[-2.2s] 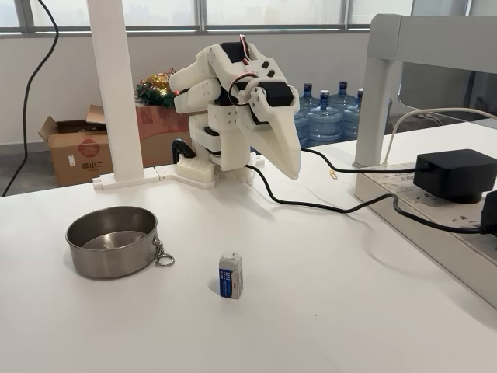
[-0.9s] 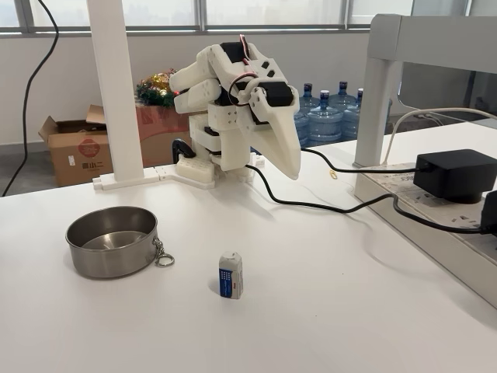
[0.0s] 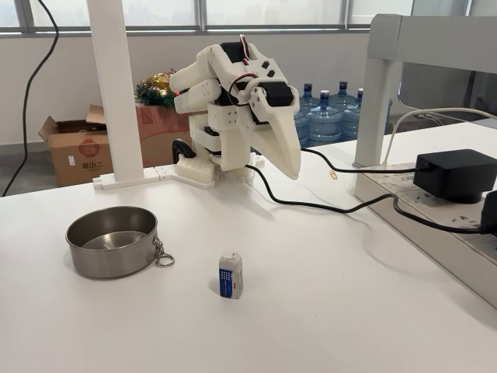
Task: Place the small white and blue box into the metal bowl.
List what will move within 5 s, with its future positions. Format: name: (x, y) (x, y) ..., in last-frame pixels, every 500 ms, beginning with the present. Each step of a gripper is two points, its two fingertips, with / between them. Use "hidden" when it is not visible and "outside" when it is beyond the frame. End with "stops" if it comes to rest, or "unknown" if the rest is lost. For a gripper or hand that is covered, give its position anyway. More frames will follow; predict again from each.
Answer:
gripper: (292, 174)/(292, 174) (292, 174)/(292, 174) (292, 174)/(292, 174) (292, 174)/(292, 174) (286, 165)/(286, 165) (280, 169)/(280, 169) (239, 207)/(239, 207) (237, 208)/(237, 208) (238, 223)/(222, 223) (245, 238)/(195, 242) (252, 249)/(196, 254)

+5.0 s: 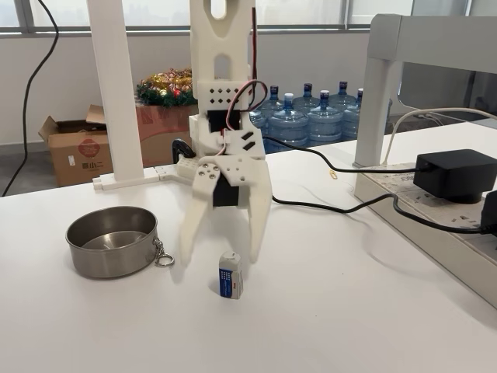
small white and blue box: (231, 275) (231, 275) (231, 275) (226, 266) (221, 256) (208, 246) (165, 238) (136, 237) (130, 242) stops
gripper: (252, 249)/(196, 254) (254, 263)/(197, 268) (256, 274)/(198, 279) (251, 276)/(212, 279) (243, 275)/(232, 275) (206, 225)/(196, 226) (105, 197)/(98, 196) (138, 195)/(112, 191) (275, 132)/(275, 132) (334, 140)/(334, 139) (290, 174)/(290, 174)

